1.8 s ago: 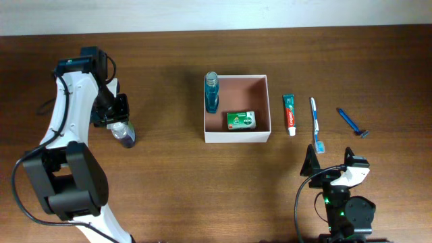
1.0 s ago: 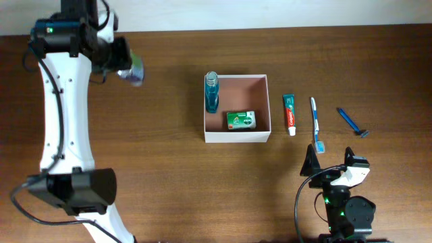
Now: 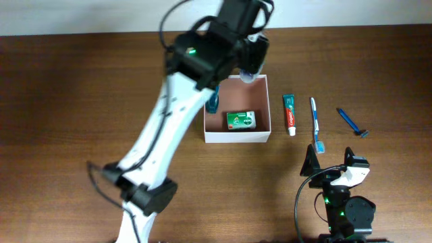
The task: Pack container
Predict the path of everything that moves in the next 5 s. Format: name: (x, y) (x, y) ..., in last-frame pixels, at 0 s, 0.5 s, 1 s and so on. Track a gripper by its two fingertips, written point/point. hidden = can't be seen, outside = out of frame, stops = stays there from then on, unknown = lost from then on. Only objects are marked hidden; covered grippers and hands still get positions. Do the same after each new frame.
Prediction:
clear bottle with purple liquid: (249, 68) (245, 79) (241, 90) (237, 99) (226, 98) stops
robot's left gripper: (247, 43)/(262, 50) (249, 65)/(262, 71) (239, 69)/(252, 74) (234, 80)/(246, 84) (223, 80)/(236, 83) (224, 79)/(237, 82) (226, 78)/(239, 81) (223, 77)/(243, 81) (227, 44)/(255, 50) (173, 33)/(212, 35) (99, 42)/(138, 34)

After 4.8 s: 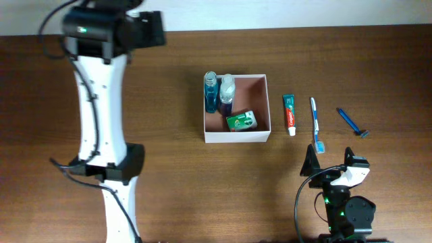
robot's left gripper: (117, 36)/(157, 31) (100, 48)/(138, 40) (92, 49)/(130, 42) stops
robot's right gripper: (310, 146)/(343, 149) (310, 146)/(343, 149) (310, 146)/(343, 149) (310, 146)/(343, 149) (310, 146)/(343, 149) (302, 146)/(328, 138) (325, 129)/(364, 125) (309, 96)/(345, 102) (290, 106)/(321, 110) (281, 111)/(311, 111) (283, 113)/(313, 112)

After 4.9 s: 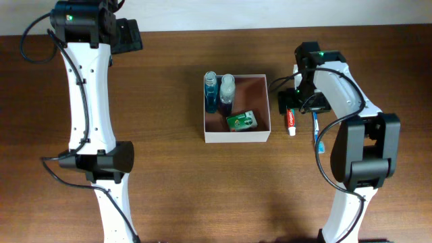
toothpaste tube: (290, 114) (290, 114) (290, 114) (291, 115) (293, 115) (294, 115) (299, 103) (275, 102) (248, 106) stops
robot's right gripper: (283, 114)/(313, 113) (282, 113)/(312, 111) (280, 118)/(309, 116) (278, 116)/(306, 115) (280, 118)/(304, 117) (291, 118)/(296, 118) (298, 108)/(299, 108) (274, 88)/(276, 88) (258, 94)/(264, 94) (301, 94)/(317, 95) (310, 115)/(326, 115)

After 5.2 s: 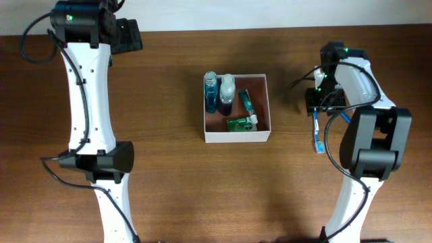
blue and white toothbrush: (317, 126) (316, 126) (311, 127) (289, 93) (256, 105) (241, 111) stops
blue razor: (352, 124) (352, 124) (352, 124) (352, 124) hidden (352, 124) (352, 124) (352, 124) (353, 125) (353, 125) (338, 107)
robot's right gripper: (309, 115)/(325, 115) (308, 123)/(318, 123) (309, 123)/(309, 123) (279, 86)/(280, 86) (250, 93)/(263, 94) (268, 88)/(294, 92) (328, 97)/(354, 99) (326, 113)/(349, 108) (337, 127)/(360, 121) (347, 122)/(350, 122) (338, 113)/(338, 113)

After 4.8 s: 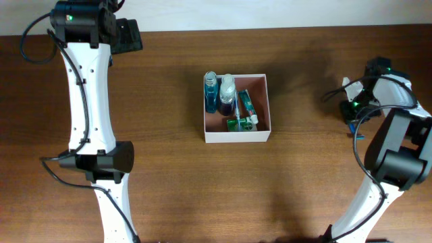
blue razor: (352, 126) (319, 78) (260, 88) (252, 100) (244, 111) stops
robot's right gripper: (347, 122)/(347, 122) (316, 64)/(316, 64) (255, 80)/(255, 80) (239, 101)/(249, 103) (276, 95)/(294, 102) (318, 72)/(354, 84) (324, 139)/(365, 151) (318, 166)/(356, 176) (331, 172)/(372, 178) (318, 142)/(360, 136) (303, 144)/(340, 137)

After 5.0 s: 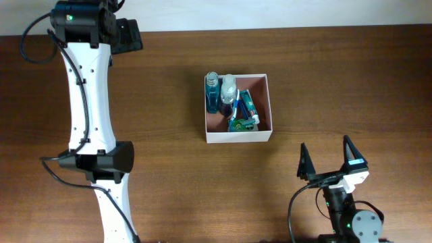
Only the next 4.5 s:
robot's left gripper: (93, 49)/(131, 43) (93, 49)/(131, 43) (93, 49)/(131, 43) (93, 49)/(132, 43) (99, 61)/(141, 55) (90, 113)/(131, 103) (92, 141)/(130, 133) (97, 152)/(132, 145) (109, 156)/(144, 153) (110, 156)/(145, 153)
robot's right gripper: (303, 144)/(340, 137) (299, 150)/(333, 145) stops

